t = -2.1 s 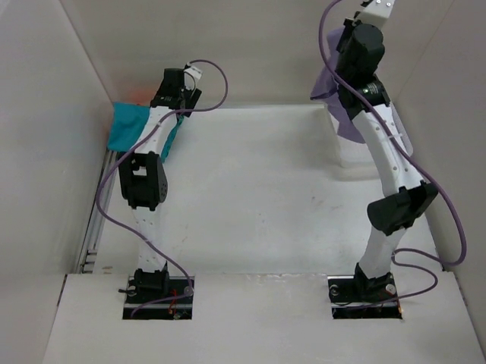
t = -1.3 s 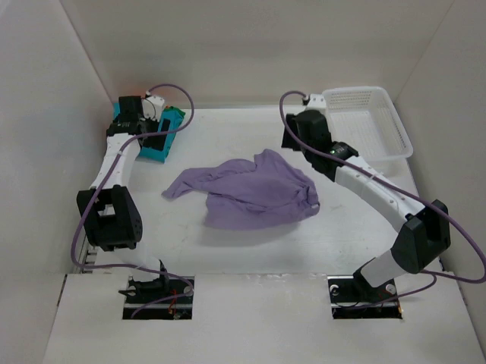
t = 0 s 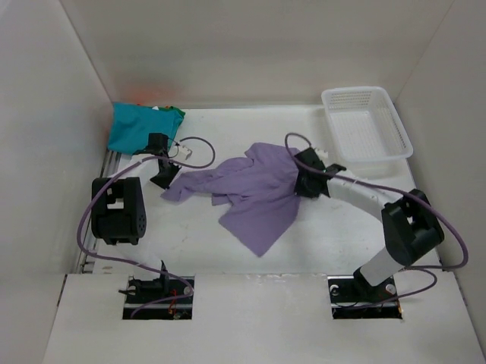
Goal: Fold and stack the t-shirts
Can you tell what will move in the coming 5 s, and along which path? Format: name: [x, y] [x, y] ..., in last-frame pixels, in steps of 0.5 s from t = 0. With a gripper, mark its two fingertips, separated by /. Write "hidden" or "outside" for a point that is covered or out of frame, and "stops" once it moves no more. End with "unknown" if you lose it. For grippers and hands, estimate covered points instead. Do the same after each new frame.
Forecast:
purple t-shirt: [252, 190] [262, 182] [262, 181] [254, 150] [241, 98] [238, 143] [232, 199] [234, 199] [236, 198] [243, 194] [258, 154]
robot's left gripper: [165, 186]/[166, 187] [165, 189]/[178, 199] [176, 208]/[180, 212] [173, 140]/[175, 140] [134, 77]/[137, 78] [126, 84]/[130, 85] [170, 124]/[184, 133] [184, 211]/[185, 231] [184, 231]/[183, 248] [173, 190]/[174, 192] [135, 37]/[138, 39]
robot's right gripper: [299, 193]/[299, 193] [290, 188]/[309, 190] [283, 224]/[289, 226] [290, 141]/[290, 141] [345, 77]/[345, 77] [344, 139]/[344, 139] [319, 158]/[319, 158] [326, 162]/[326, 162] [329, 168]/[329, 168] [323, 153]/[323, 153] [362, 26]/[362, 26]

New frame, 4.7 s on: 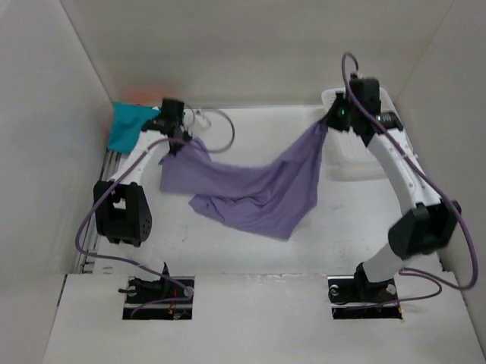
purple t-shirt: [254, 188] [260, 135] [256, 154] [251, 188] [250, 189] [249, 187] [249, 186] [248, 185] [244, 186] [241, 188] [237, 190]
robot's left gripper: [172, 147]/[173, 148] [136, 52]/[139, 54] [167, 185]/[168, 188] [154, 211]/[156, 213] [154, 185]/[156, 187] [151, 183]/[161, 194] [143, 191]/[155, 201] [155, 200]/[157, 202] [140, 212]/[142, 214] [120, 187]/[133, 199] [254, 181]/[254, 198]
robot's right gripper: [322, 119]/[322, 119] [362, 51]/[362, 51] [318, 204]/[318, 204] [312, 221]/[312, 221] [319, 190]/[319, 190] [311, 180]/[320, 184] [314, 214]/[330, 221] [327, 239]/[328, 240] [322, 248]/[322, 248] [316, 240]/[329, 247] [319, 233]/[332, 242]

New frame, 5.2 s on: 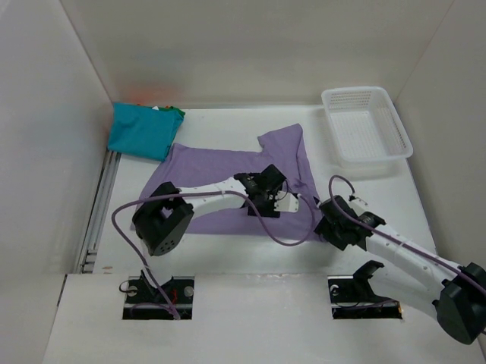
purple t-shirt: [235, 190] [235, 190] [235, 190] [235, 190] [235, 190] [235, 190] [235, 190] [235, 190] [238, 202] [238, 208] [238, 209]
robot's left gripper: [261, 192]/[259, 209] [277, 207]/[274, 221] [275, 210]/[274, 220] [272, 206]/[272, 209] [260, 180]/[262, 187] [209, 173]/[214, 190] [152, 221]/[156, 239] [150, 216]/[151, 218] [149, 232]/[149, 235] [131, 215]/[139, 235] [126, 180]/[142, 187]
robot's right gripper: [317, 231]/[330, 241] [316, 230]/[330, 239] [318, 232]/[330, 239] [325, 236]/[325, 236] [325, 236]/[325, 236] [318, 219]/[328, 224] [314, 232]/[330, 239] [320, 236]/[320, 236] [323, 254]/[323, 254] [306, 217]/[316, 220] [300, 171]/[310, 172]

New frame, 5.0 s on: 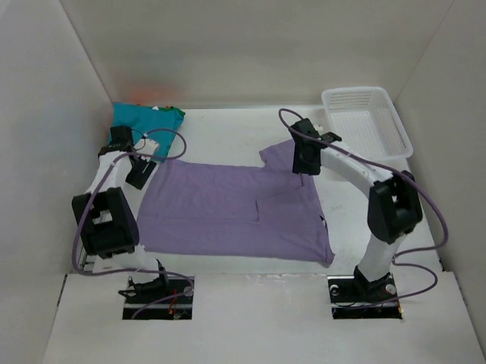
robot's left gripper: [123, 178]/[139, 187] [138, 186]/[153, 190] [146, 185]/[157, 189] [152, 187]/[156, 188] [151, 187]/[152, 187] [144, 190]/[146, 191] [137, 193]/[138, 194] stops
robot's right gripper: [299, 172]/[309, 173] [301, 174]/[307, 174] [303, 173]/[308, 173] [306, 180]/[306, 180] [315, 176]/[315, 176] [320, 173]/[320, 173] [312, 175]/[319, 173] [302, 173]/[311, 173] [309, 161]/[323, 162] [296, 171]/[310, 172] [294, 154]/[307, 155]

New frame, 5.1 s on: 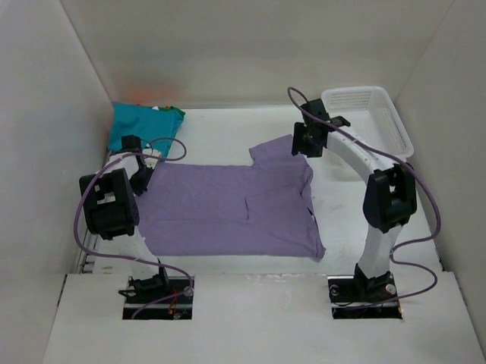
robot's left gripper: [138, 193]/[140, 194] [138, 193]/[140, 194] [138, 193]/[140, 194] [138, 193]/[140, 194] [136, 181]/[142, 182] [136, 172]/[148, 172] [143, 173]/[149, 173] [144, 174]/[151, 174] [109, 178]/[126, 181] [124, 224]/[138, 232] [131, 234]/[138, 245]
robot's right gripper: [295, 154]/[307, 156] [303, 177]/[316, 179] [310, 190]/[311, 190] [324, 184]/[330, 185] [290, 137]/[303, 138] [288, 139]/[301, 144] [282, 146]/[282, 146] [291, 144]/[300, 146] [315, 154]/[331, 158] [307, 234]/[323, 241] [313, 241]/[328, 249]

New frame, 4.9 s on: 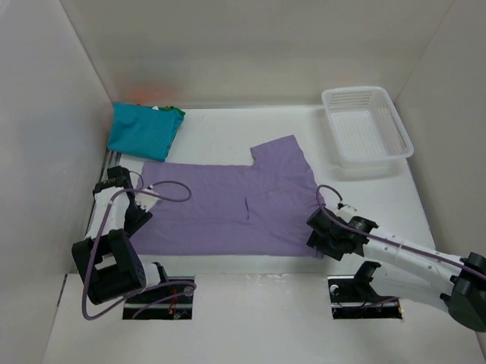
purple t-shirt: [232, 206] [232, 206] [232, 206] [231, 206] [231, 206] [230, 206] [229, 208] [229, 212] [229, 216] stops
robot's left gripper: [119, 230]/[128, 239] [129, 252]/[138, 265] [124, 243]/[134, 257] [126, 246]/[130, 252] [112, 213]/[128, 224] [132, 236]/[147, 246] [130, 241]/[138, 249] [133, 245]/[136, 249] [136, 251]/[137, 253] [135, 257]/[139, 263] [127, 187]/[142, 199]
robot's right gripper: [310, 244]/[326, 252] [310, 243]/[326, 251] [309, 247]/[325, 255] [314, 250]/[316, 251] [311, 249]/[315, 252] [311, 250]/[316, 252] [311, 250]/[316, 252] [305, 252]/[311, 255] [309, 268]/[309, 268] [316, 272]/[324, 275] [288, 175]/[303, 179]

